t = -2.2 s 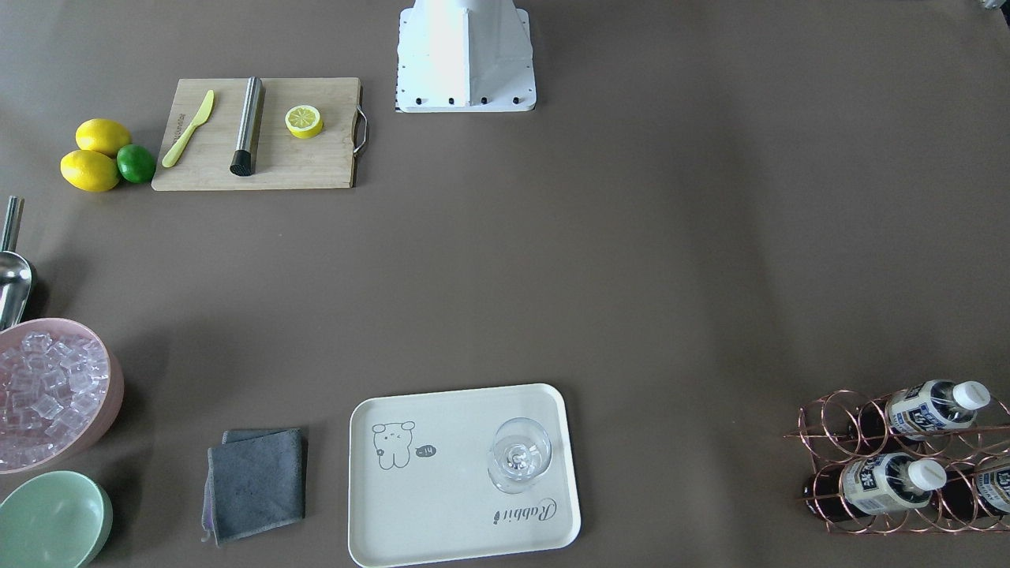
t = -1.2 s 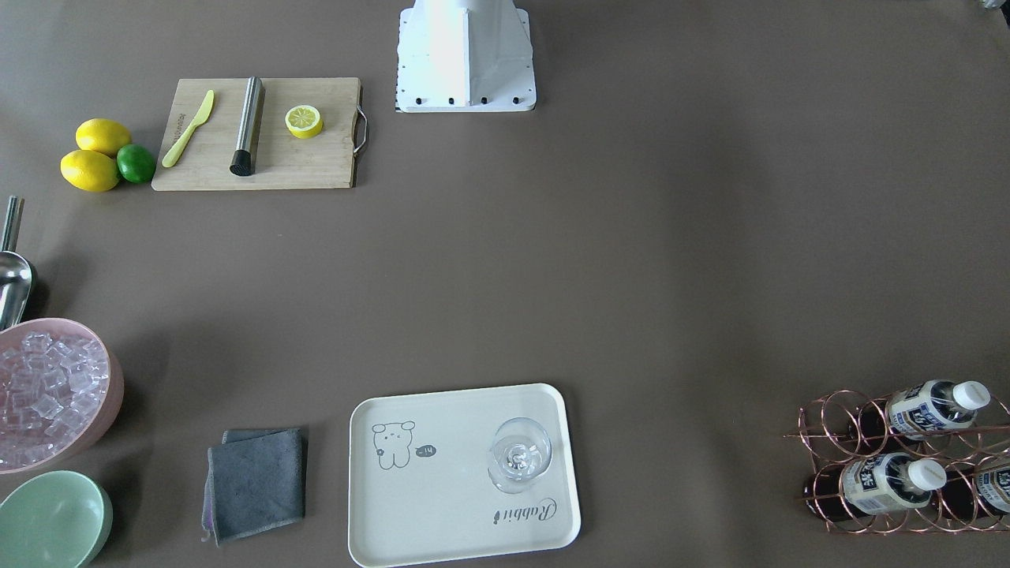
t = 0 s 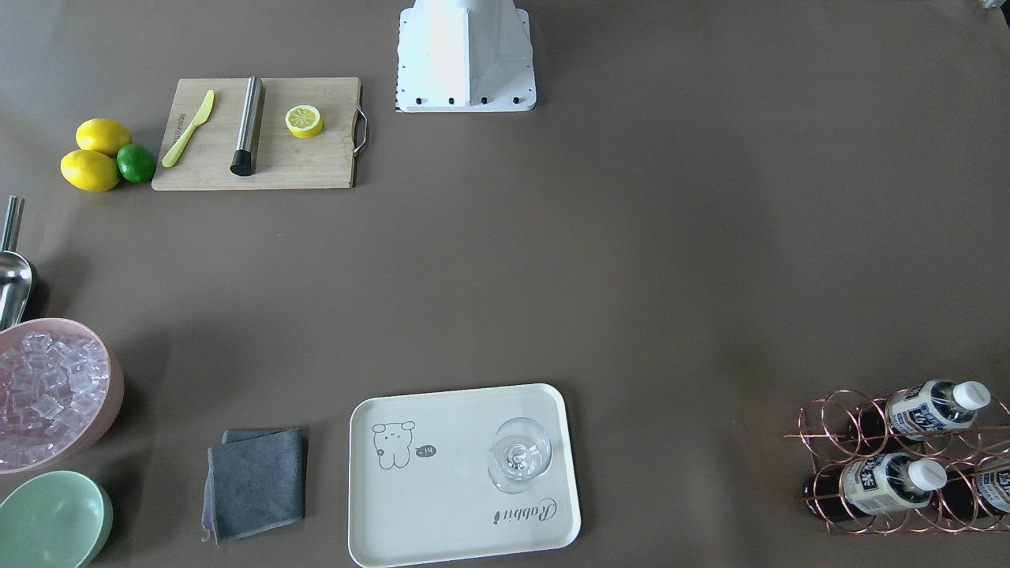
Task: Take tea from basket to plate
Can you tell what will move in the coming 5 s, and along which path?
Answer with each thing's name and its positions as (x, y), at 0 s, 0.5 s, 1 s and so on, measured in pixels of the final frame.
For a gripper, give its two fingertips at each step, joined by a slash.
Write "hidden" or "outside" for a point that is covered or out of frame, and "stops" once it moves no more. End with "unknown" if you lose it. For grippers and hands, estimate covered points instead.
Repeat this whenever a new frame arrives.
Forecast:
copper wire basket: (914, 461) (914, 461) (914, 461) (914, 461) (914, 461) (914, 461) (915, 461) (916, 453) (918, 442) (885, 414) (822, 371)
tea bottle with white cap: (873, 486) (873, 486) (873, 486) (873, 486) (873, 486) (873, 486) (876, 486) (885, 486) (897, 487) (860, 463) (781, 416)
tea bottle with white cap: (918, 413) (918, 413) (918, 413) (918, 413) (918, 413) (919, 413) (922, 413) (928, 410) (934, 405) (900, 380) (831, 339)
tea bottle with white cap: (982, 491) (982, 491) (982, 491) (982, 491) (982, 491) (982, 491) (984, 491) (986, 483) (988, 471) (959, 446) (900, 408)

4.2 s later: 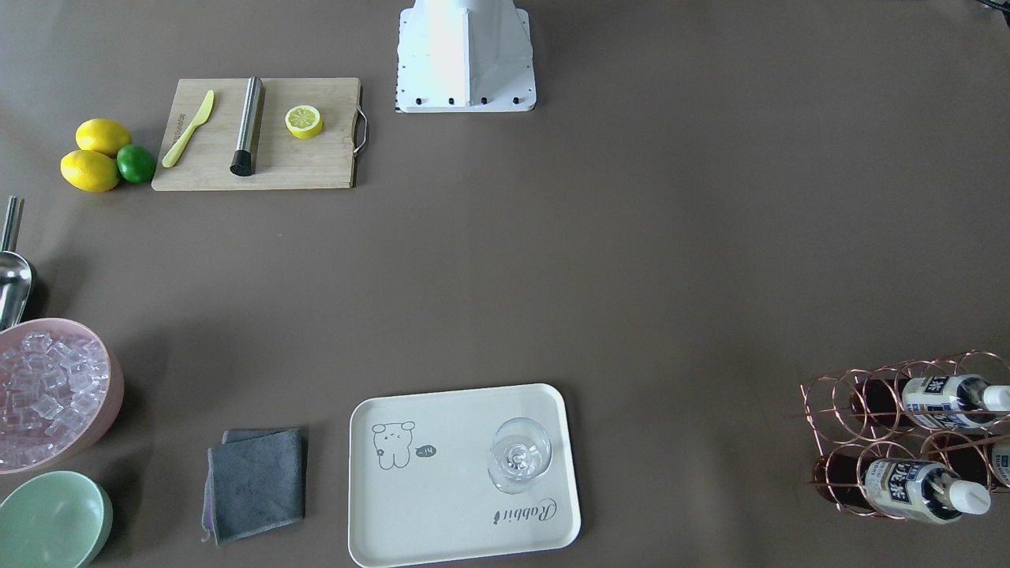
copper wire basket: (918, 437) (855, 394) (792, 351) (719, 305) (628, 254) (553, 211) (528, 196) (506, 184) (496, 190) (489, 195) (486, 196)
tea bottle with white cap: (903, 488) (823, 440) (743, 393) (661, 343) (575, 288) (503, 243) (474, 228) (447, 215) (437, 219) (429, 223) (426, 225)
tea bottle with white cap: (937, 402) (868, 361) (798, 319) (721, 274) (632, 224) (557, 183) (530, 170) (506, 158) (497, 163) (489, 167) (485, 168)
tea bottle with white cap: (989, 465) (931, 428) (873, 390) (801, 346) (705, 288) (625, 241) (596, 226) (570, 214) (561, 219) (553, 222) (549, 222)
robot's left gripper: outside outside outside/(1000, 299) (818, 239)/(807, 222) (665, 168)/(658, 153) (589, 135)/(584, 120) (550, 119)/(545, 105) (519, 117)/(516, 103) (505, 119)/(502, 105) (493, 133)/(490, 119) (491, 142)/(488, 128)
robot's right gripper: outside outside outside outside outside outside outside outside outside (102, 209)/(47, 193) (299, 196)/(243, 174)

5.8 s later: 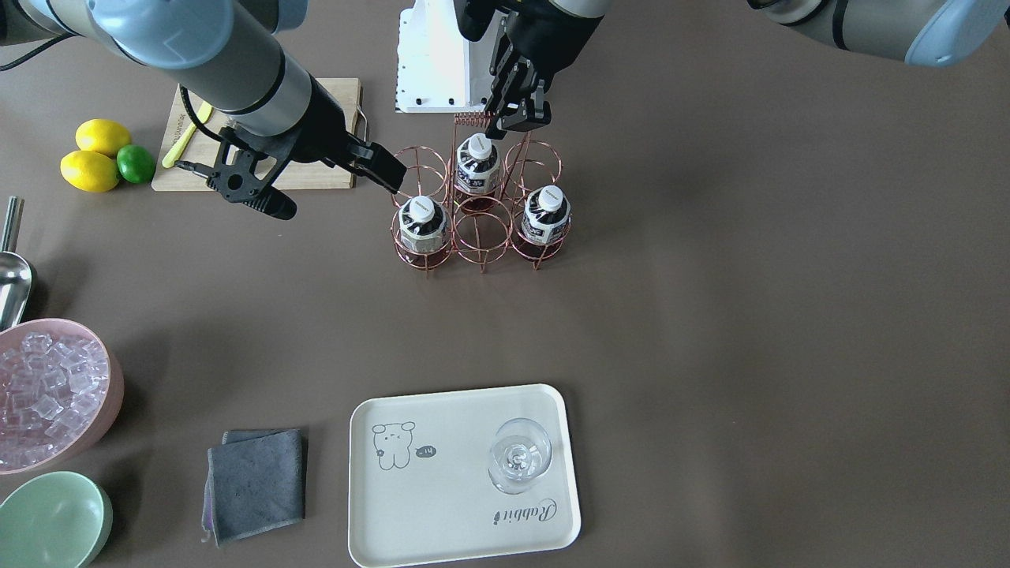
copper wire basket: (481, 199) (481, 199) (481, 199) (481, 199) (481, 199) (481, 199) (484, 205) (489, 219) (494, 234) (548, 244) (613, 254)
tea bottle with white cap: (421, 229) (421, 229) (421, 229) (421, 228) (416, 216) (411, 204) (396, 229) (367, 301) (337, 373) (350, 402) (373, 420)
tea bottle with white cap: (477, 169) (478, 168) (479, 167) (480, 166) (479, 166) (478, 166) (482, 173) (490, 190) (499, 206) (551, 215) (615, 221)
tea bottle with white cap: (543, 221) (543, 220) (544, 219) (544, 218) (544, 218) (544, 218) (549, 226) (560, 245) (571, 264) (630, 270) (701, 272)
robot's left gripper: (494, 143)/(491, 129) (495, 144)/(492, 130) (496, 146)/(493, 132) (497, 145)/(494, 131) (497, 146)/(495, 132) (496, 146)/(494, 132) (498, 147)/(495, 133) (502, 147)/(499, 133) (531, 144)/(527, 130) (588, 149)/(581, 134) (704, 146)/(692, 131)
robot's right gripper: (437, 192)/(379, 167) (448, 204)/(393, 180) (445, 213)/(395, 190) (445, 211)/(403, 193) (440, 204)/(415, 194) (428, 200)/(406, 190) (410, 138)/(387, 127) (374, 174)/(348, 161) (336, 328)/(309, 314) (351, 412)/(325, 400) (385, 423)/(359, 414)

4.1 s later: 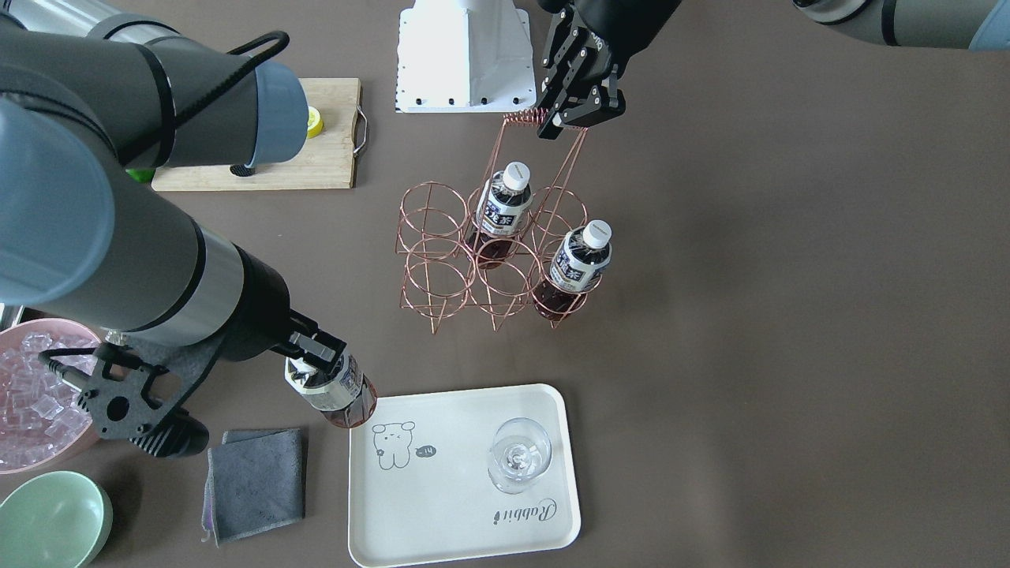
copper wire basket: (496, 237) (561, 246) (627, 256) (693, 268) (768, 298) (842, 329) (867, 375) (890, 421) (912, 464) (912, 473) (909, 472)
tea bottle with white cap: (331, 388) (355, 406) (378, 424) (399, 440) stops
tea bottle with white cap: (500, 210) (564, 216) (628, 222) (693, 230) (772, 261) (852, 293) (881, 339) (908, 385) (934, 430) (933, 439) (929, 438)
tea bottle with white cap: (573, 268) (644, 270) (716, 273) (787, 278) (860, 318) (932, 357) (950, 409) (966, 462) (981, 512) stops
robot's left gripper: (539, 143)/(534, 128) (608, 152)/(601, 136) (726, 144)/(713, 128) (833, 177)/(816, 162) (947, 222)/(928, 205) outside/(1007, 270) outside outside outside outside outside
robot's right gripper: (336, 353)/(309, 340) (358, 420)/(332, 408) (390, 421)/(364, 412) (401, 414)/(375, 406) (403, 414)/(377, 406) (427, 417)/(360, 398) (430, 370)/(352, 352) (275, 303)/(193, 302) (52, 256)/outside outside outside

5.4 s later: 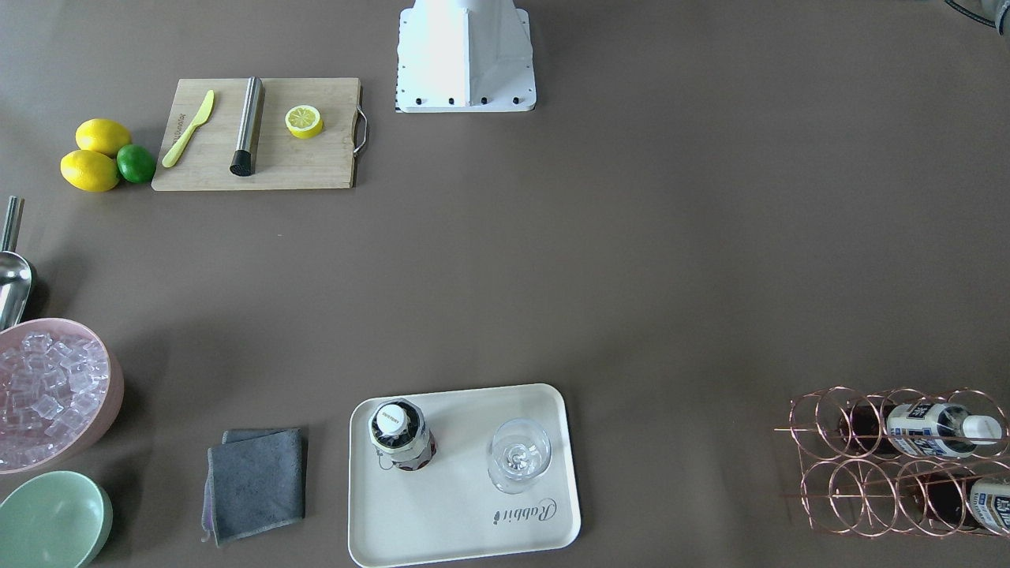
robot's left gripper: outside outside outside outside outside outside outside outside/(991, 234) outside/(1008, 251) outside outside

